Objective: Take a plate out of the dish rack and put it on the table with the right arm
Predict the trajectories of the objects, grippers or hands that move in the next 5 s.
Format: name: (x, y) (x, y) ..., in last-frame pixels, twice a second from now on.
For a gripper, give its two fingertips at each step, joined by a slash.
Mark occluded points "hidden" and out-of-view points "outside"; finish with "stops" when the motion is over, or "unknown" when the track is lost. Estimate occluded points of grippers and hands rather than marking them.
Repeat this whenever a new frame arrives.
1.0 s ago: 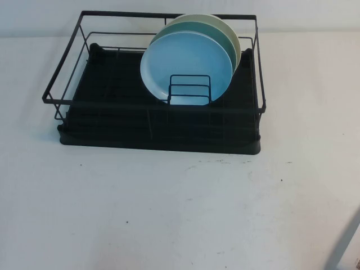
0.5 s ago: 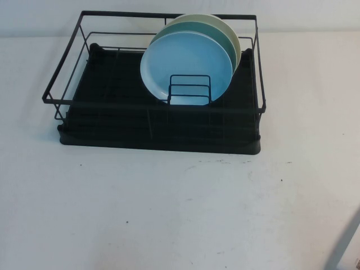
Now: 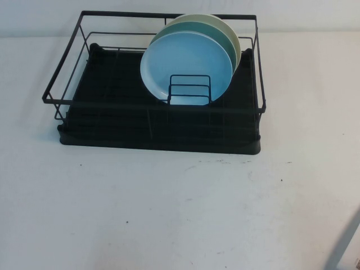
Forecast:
light blue plate: (186, 69) (186, 69) (186, 69) (186, 69) (186, 69) (186, 69) (186, 69) (186, 69) (185, 68) (184, 67) (191, 40)
black robot gripper: outside outside outside outside (285, 82)/(284, 71) (222, 78)/(217, 69) (216, 74)/(211, 59) (211, 69)/(205, 49) (208, 70)/(204, 47) (208, 74)/(206, 48) (221, 46)/(220, 20)

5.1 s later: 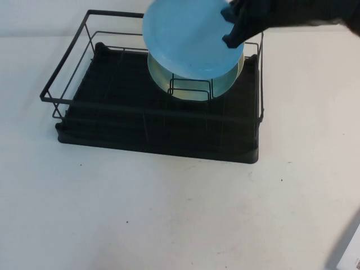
light blue plate: (193, 34) (201, 39) (207, 112) (198, 145) (189, 179) (186, 194) stops
black robot gripper: (224, 40)/(222, 14) (246, 38)/(244, 28) (254, 109)/(255, 100) (240, 144)/(240, 128) (227, 179)/(225, 156) (222, 190)/(222, 167) (270, 198)/(271, 181) (349, 219)/(345, 206) outside outside outside

